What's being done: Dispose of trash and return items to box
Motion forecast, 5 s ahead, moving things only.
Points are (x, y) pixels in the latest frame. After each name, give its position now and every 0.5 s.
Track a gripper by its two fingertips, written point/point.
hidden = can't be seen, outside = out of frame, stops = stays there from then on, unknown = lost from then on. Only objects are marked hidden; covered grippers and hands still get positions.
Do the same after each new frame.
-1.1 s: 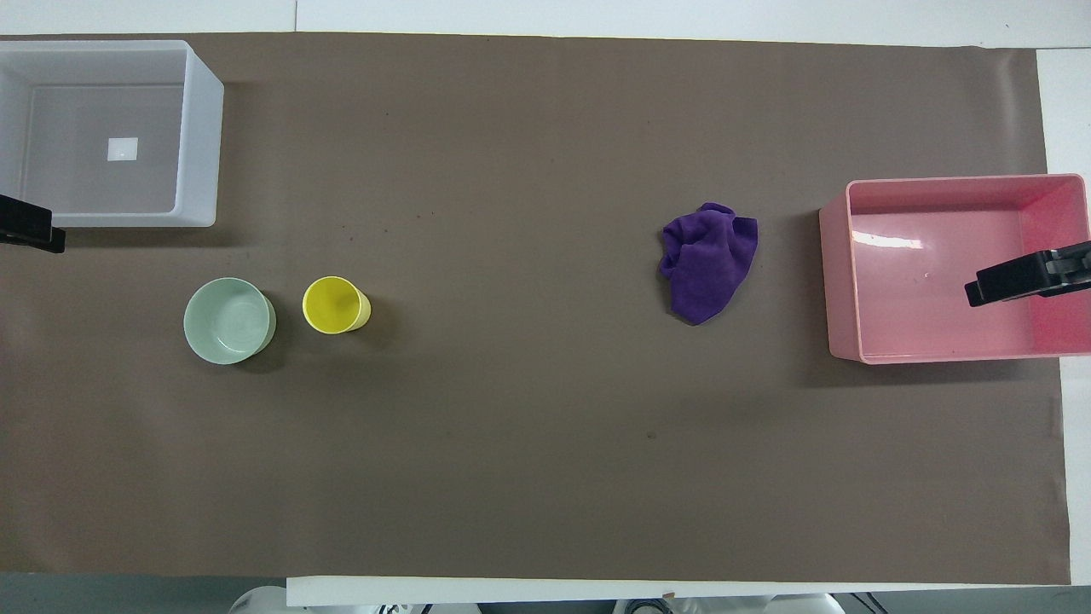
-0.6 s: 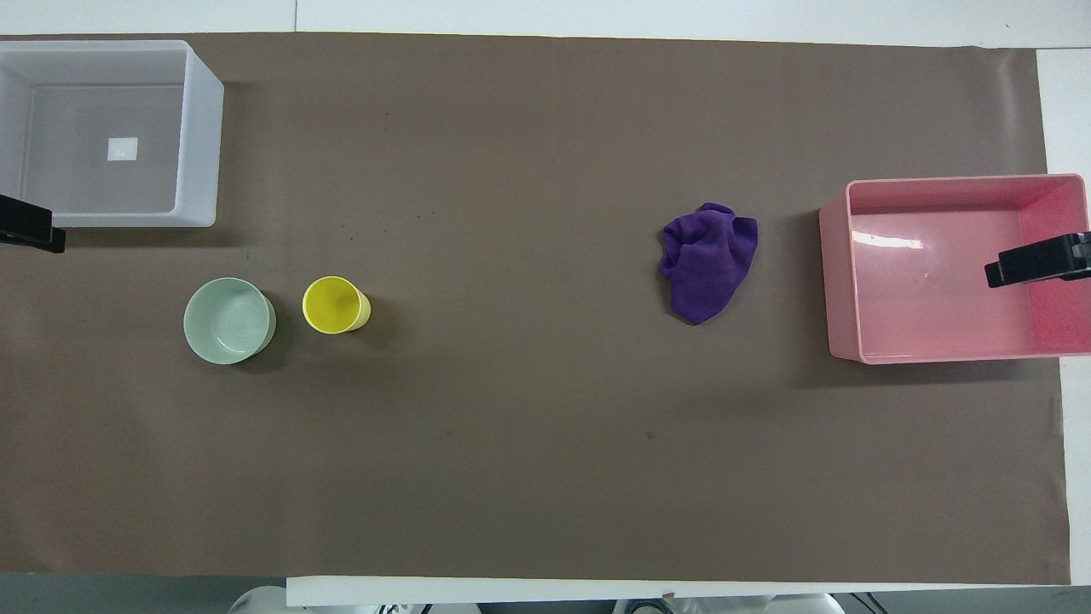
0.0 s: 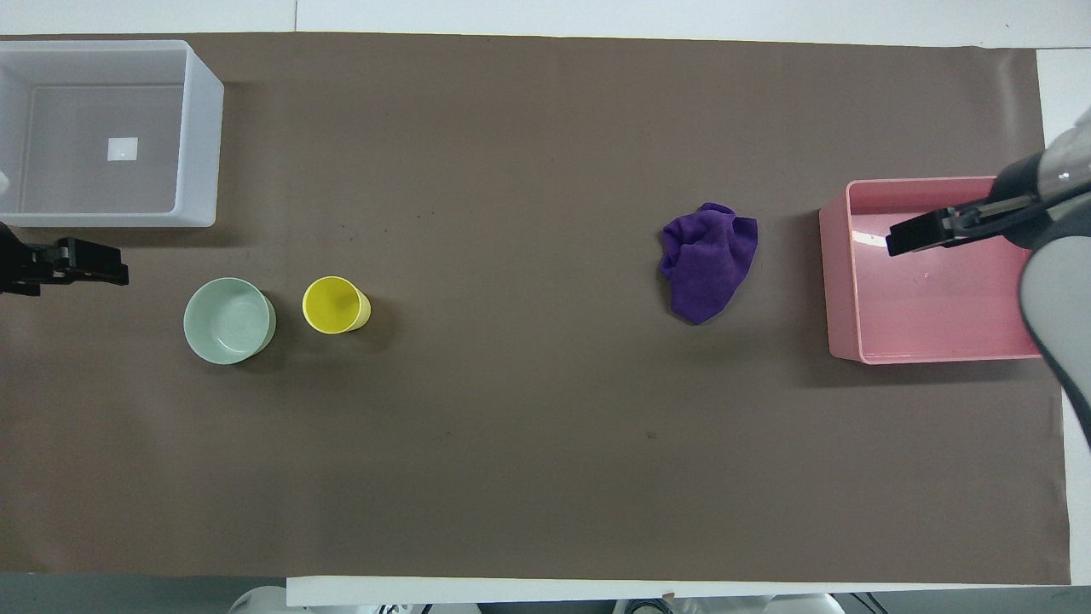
pale green bowl: (230, 321) (230, 321) (253, 317) (218, 300) (129, 179) (122, 126) (143, 134) stops
yellow cup: (336, 305) (336, 305) (336, 305) (336, 305) (336, 305) (336, 305) (336, 305) (336, 305) (336, 305) (335, 305) (322, 287)
purple cloth: (707, 261) (707, 261) (707, 261) (710, 265) (768, 263) (885, 271) (945, 292) (930, 296) (915, 295) stops
robot's left gripper: (119, 275)/(36, 286) (225, 329)/(166, 344) (227, 328)/(220, 331) (180, 314)/(178, 315) (77, 196)/(75, 198) (114, 154)/(112, 156) (100, 120)/(69, 147) (247, 223)/(174, 244) (325, 305)/(261, 320) (320, 311)/(291, 319) (300, 297)/(298, 298)
robot's right gripper: (970, 229)/(889, 244) (810, 202)/(745, 218) (738, 223)/(690, 236) (715, 243)/(707, 245) (760, 231)/(753, 231) (921, 237)/(913, 238) (961, 265)/(955, 266) (948, 269)/(928, 274) (959, 260)/(896, 272) (1004, 288)/(924, 294) (1065, 326)/(977, 338)

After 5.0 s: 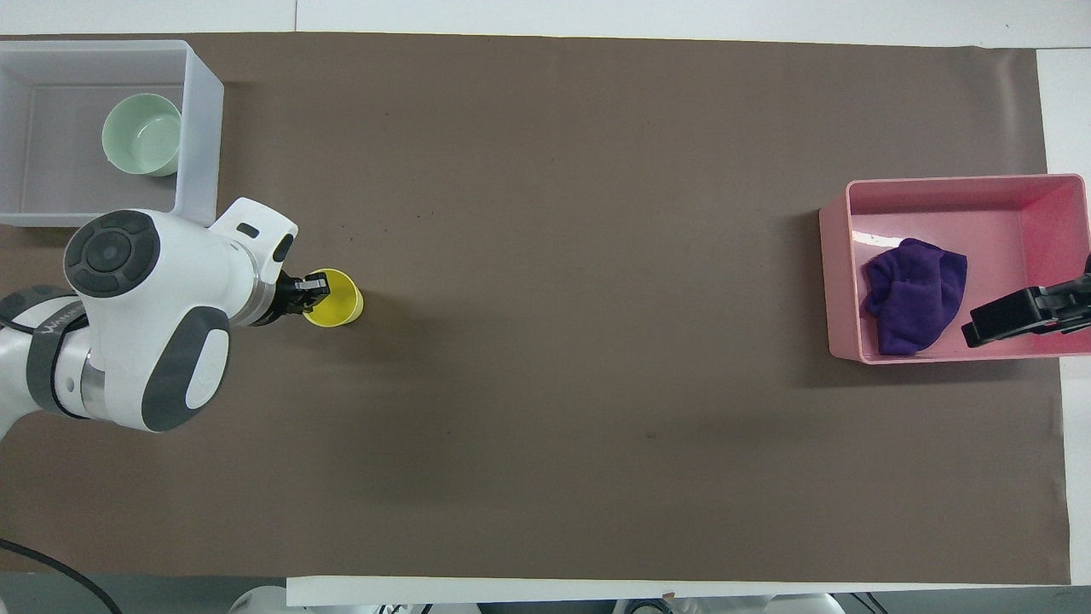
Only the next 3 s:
yellow cup: (331, 297) (182, 191) (81, 127) (112, 120) (121, 125) stops
robot's left gripper: (304, 302)/(301, 303) (105, 176)/(103, 178) (51, 134)/(50, 136) (94, 135)/(86, 146) (97, 102)/(44, 149) (91, 265)/(3, 297) (43, 246)/outside
robot's right gripper: (1058, 324)/(971, 336) (1089, 308)/(996, 322) (1071, 305)/(979, 321) (1073, 295)/(980, 311) stops

